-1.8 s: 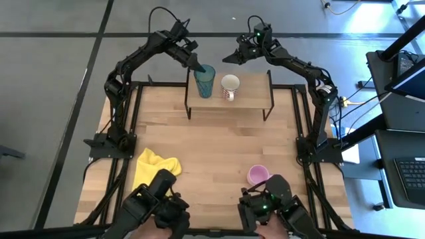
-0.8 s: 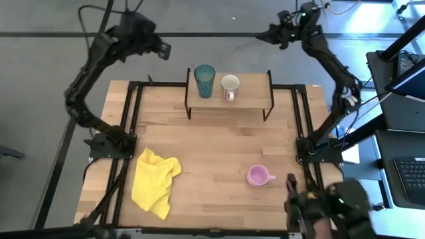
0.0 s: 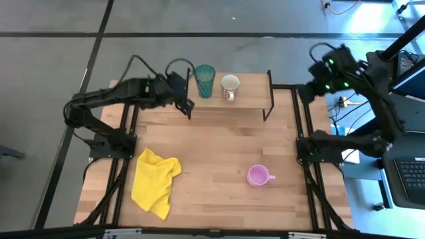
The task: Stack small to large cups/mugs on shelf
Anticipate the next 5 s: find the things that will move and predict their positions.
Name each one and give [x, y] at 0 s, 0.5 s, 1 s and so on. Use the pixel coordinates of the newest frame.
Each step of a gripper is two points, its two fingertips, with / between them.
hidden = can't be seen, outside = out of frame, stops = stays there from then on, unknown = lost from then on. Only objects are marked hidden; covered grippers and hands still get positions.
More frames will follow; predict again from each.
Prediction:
robot's left gripper: [186, 90]/[186, 90] [190, 106]/[190, 107] [193, 111]/[193, 112] [220, 151]/[220, 152] [233, 161]/[233, 161] [236, 158]/[236, 159] [224, 153]/[224, 153] [223, 158]/[223, 159] [227, 161]/[227, 162] [228, 149]/[229, 150] [216, 153]/[216, 153]
robot's right gripper: [298, 92]/[298, 92] [291, 115]/[292, 115] [291, 136]/[291, 136] [294, 146]/[293, 146] [339, 129]/[339, 129] [373, 97]/[373, 96] [374, 83]/[374, 82] [353, 78]/[353, 78] [353, 119]/[352, 118] [357, 71]/[357, 71] [367, 39]/[367, 39]

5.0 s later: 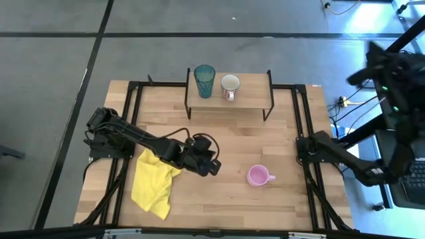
robot's left gripper: [216, 153]/[216, 153] [205, 152]/[205, 152] [203, 152]/[203, 152] [201, 152]/[201, 152] [201, 154]/[201, 154] [201, 156]/[201, 156] [196, 161]/[196, 161] [192, 162]/[193, 163] [192, 164]/[193, 165] stops
robot's right gripper: [367, 39]/[367, 39] [292, 76]/[292, 76] [267, 125]/[266, 124] [274, 166]/[274, 166] [294, 159]/[294, 159] [288, 176]/[288, 175] [267, 172]/[271, 164] [266, 172]/[272, 164] [263, 174]/[267, 168] [263, 174]/[265, 167] [262, 173]/[263, 165]

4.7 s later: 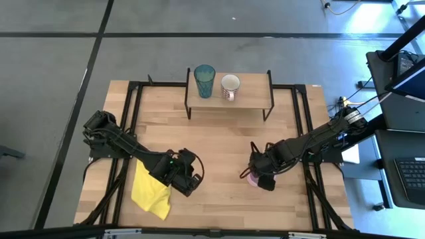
pink mug: [260, 175] [260, 175] [260, 175] [260, 175] [251, 172] [253, 174] [251, 174] [240, 171] stops
robot's left gripper: [192, 166]/[192, 167] [192, 166]/[193, 166] [192, 165]/[193, 166] [192, 165]/[193, 165] [192, 164]/[192, 165] [192, 164]/[192, 165] [192, 164]/[193, 165] [193, 164]/[193, 165] [208, 160]/[209, 161] [219, 162]/[219, 163] [226, 167]/[226, 167]
robot's right gripper: [263, 175]/[265, 167] [262, 173]/[263, 165] [255, 170]/[255, 162] [259, 171]/[260, 164] [256, 168]/[256, 167] [263, 166]/[264, 166] [261, 171]/[263, 171] [258, 171]/[264, 170] [253, 162]/[258, 159] [255, 169]/[260, 166] [251, 170]/[256, 167]

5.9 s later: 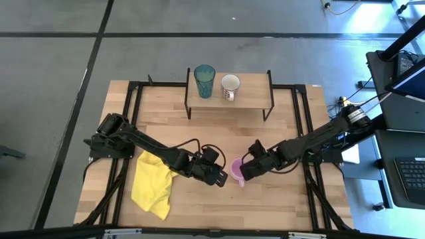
pink mug: [240, 171] [247, 153] [253, 136] [260, 104] [255, 89] [260, 89] [259, 90] stops
robot's left gripper: [222, 167]/[222, 168] [222, 167]/[222, 168] [221, 168]/[222, 169] [222, 162]/[223, 163] [220, 158]/[220, 159] [219, 161]/[219, 162] [219, 160]/[220, 161] [219, 161]/[220, 161] [219, 161]/[220, 161] [219, 161]/[220, 161] [223, 138]/[224, 139]
robot's right gripper: [247, 170]/[252, 167] [249, 168]/[250, 168] [256, 149]/[256, 148] [277, 96]/[278, 96] [265, 85]/[266, 85] [267, 83]/[268, 83] [266, 87]/[267, 87] [264, 86]/[267, 86] [264, 86]/[267, 86] [265, 84]/[268, 84] [262, 63]/[262, 61]

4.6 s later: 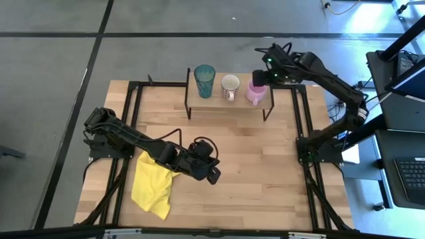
robot's left gripper: [219, 161]/[220, 161] [216, 128]/[217, 129] [192, 117]/[192, 119] [165, 129]/[164, 131] [155, 125]/[155, 126] [163, 128]/[163, 129] [168, 133]/[168, 134] stops
robot's right gripper: [264, 82]/[267, 82] [280, 66]/[279, 62] [316, 102]/[314, 98] [313, 123]/[310, 119] [307, 132]/[305, 128] [293, 137]/[292, 133] [276, 143]/[274, 140] [273, 150]/[271, 148] [276, 157]/[274, 154] stops

